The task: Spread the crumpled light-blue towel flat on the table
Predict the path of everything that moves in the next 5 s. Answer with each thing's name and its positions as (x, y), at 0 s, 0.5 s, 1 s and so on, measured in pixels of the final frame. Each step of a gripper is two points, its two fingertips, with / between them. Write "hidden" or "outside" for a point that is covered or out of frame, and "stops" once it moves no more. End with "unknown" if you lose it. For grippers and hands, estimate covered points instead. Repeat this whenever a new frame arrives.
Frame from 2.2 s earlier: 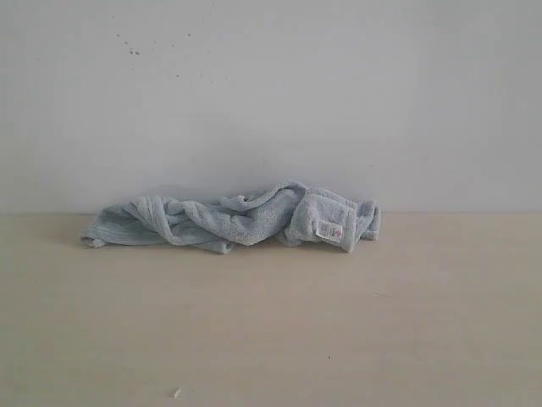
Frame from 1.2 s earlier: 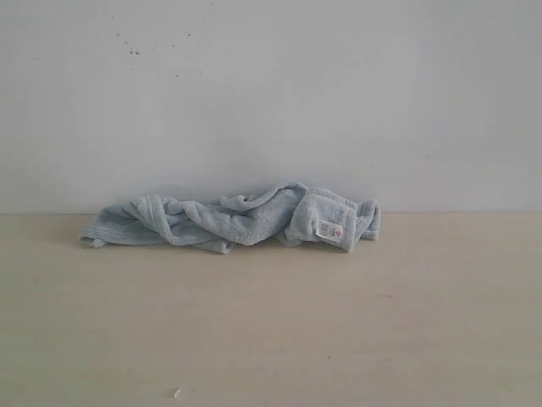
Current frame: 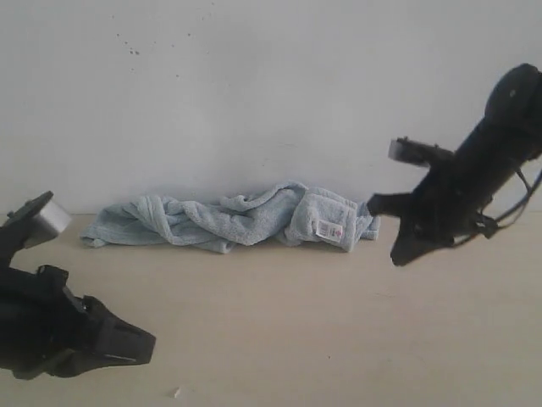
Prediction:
light-blue towel: (235, 220) (235, 220) (235, 220) (234, 220) (241, 228) (291, 277) (333, 318) (335, 324) stops
robot's left gripper: (152, 349)/(155, 349) (178, 386)/(181, 387) (180, 393)/(183, 393) (184, 393)/(187, 394) (185, 393)/(187, 393) (182, 386)/(185, 387) (161, 348)/(163, 349) (130, 282)/(133, 283) (132, 286)/(135, 288) (134, 285)/(137, 286) (137, 288)/(140, 289)
robot's right gripper: (390, 253)/(390, 253) (348, 217)/(348, 217) (321, 199)/(355, 204) (332, 237)/(357, 245) (371, 251)/(372, 251) (428, 325)/(430, 325) outside outside outside (431, 321)/(484, 326) outside

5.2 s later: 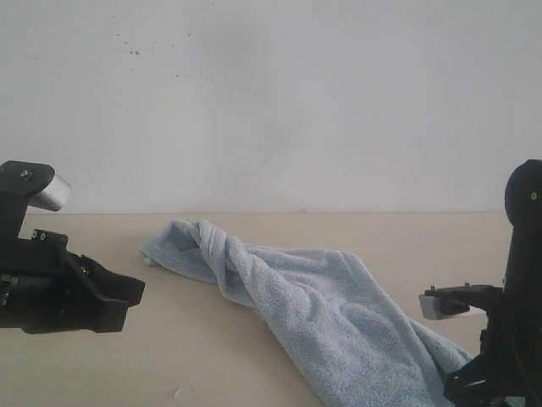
light-blue towel: (337, 327) (337, 327) (337, 327) (339, 328) (342, 329) (359, 330) (377, 332) (386, 332) (386, 332) (389, 323) (382, 337)
robot's left gripper: (137, 288)/(140, 289) (137, 288)/(140, 289) (137, 288)/(140, 289) (137, 288)/(140, 289) (146, 303)/(149, 305) (145, 319)/(148, 321) (142, 311)/(144, 313) (145, 309)/(147, 310) (152, 312)/(154, 313) (152, 312)/(155, 313) (126, 282)/(129, 284)
robot's right gripper: outside outside outside outside (515, 398)/(516, 398) outside outside (470, 284)/(519, 294) (414, 289)/(447, 292) (406, 298)/(408, 299) (295, 267)/(296, 267)

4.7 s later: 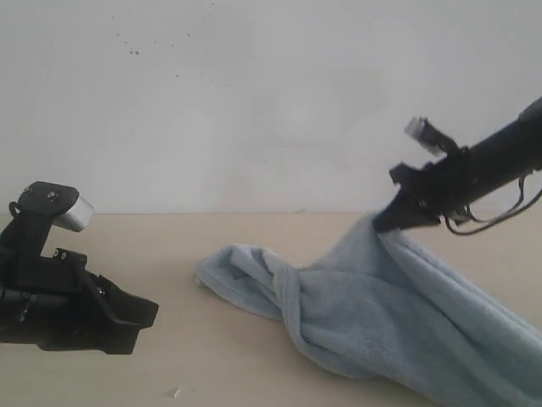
light-blue towel: (391, 317) (371, 352) (339, 382) (339, 382) (339, 382) (339, 382) (336, 382) (322, 385) (305, 388) stops
robot's left gripper: (152, 312)/(155, 313) (89, 256)/(91, 258) (42, 298)/(45, 300) (43, 289)/(46, 291) (78, 322)/(81, 324) (78, 321)/(82, 323) (73, 291)/(76, 293) (2, 263)/(6, 265) (8, 404)/(11, 405) outside outside
robot's right gripper: (369, 216)/(370, 217) outside outside (380, 394)/(394, 385) (338, 378)/(364, 386) (314, 391)/(334, 399) outside outside outside (372, 399)/(411, 372) (375, 405)/(414, 380)

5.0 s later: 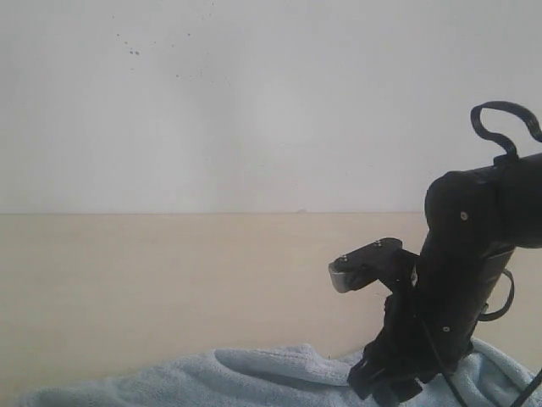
robot's left gripper: outside outside outside outside outside outside outside outside (33, 369)/(35, 373) outside outside
robot's right gripper: outside/(415, 382) (364, 385)/(403, 361) (371, 398)/(411, 373) outside outside outside outside outside outside outside (535, 308)/outside

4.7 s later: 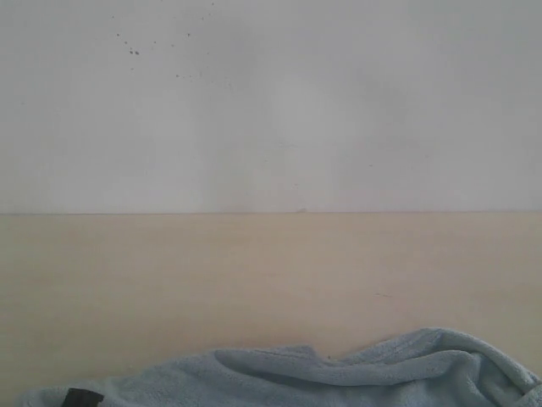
light-blue towel: (305, 388) (300, 384) (283, 378) (263, 373) (261, 372) (258, 371) (258, 371) (260, 370) (266, 358) (287, 320) (284, 319)
robot's left gripper: outside outside (92, 329)/(94, 332) (64, 311)/(67, 313) (63, 311)/(67, 313) (61, 302)/(64, 304) (62, 306)/(65, 308) (61, 305)/(65, 307) (47, 273)/(51, 275) (20, 248)/(23, 253) (62, 137)/(66, 140)
robot's right gripper: (540, 304)/outside (517, 289)/outside (502, 295)/outside outside outside (536, 391)/outside outside outside (498, 342)/(498, 343) (470, 172)/(471, 173) (476, 128)/(476, 128)

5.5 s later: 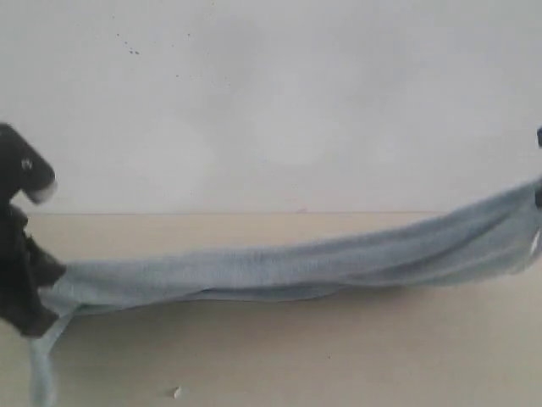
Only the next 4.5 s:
light-blue towel: (286, 270) (281, 354) (284, 358) (284, 358) (284, 358) (284, 358) (284, 356) (298, 351) (302, 350) (305, 350)
robot's left gripper: (55, 275)/(57, 278) outside outside (44, 289)/(88, 295) (135, 317)/(139, 319) (148, 320)/(152, 320) (154, 346)/(158, 346) (153, 346)/(157, 346) (153, 361)/(156, 362) (163, 328)/(167, 329)
robot's right gripper: (536, 210)/(537, 210) outside outside (525, 319)/outside (504, 268)/(524, 280) (490, 272)/(491, 273) (478, 279)/(480, 279) (534, 281)/(536, 282) (482, 189)/(482, 189) (507, 179)/(507, 179)

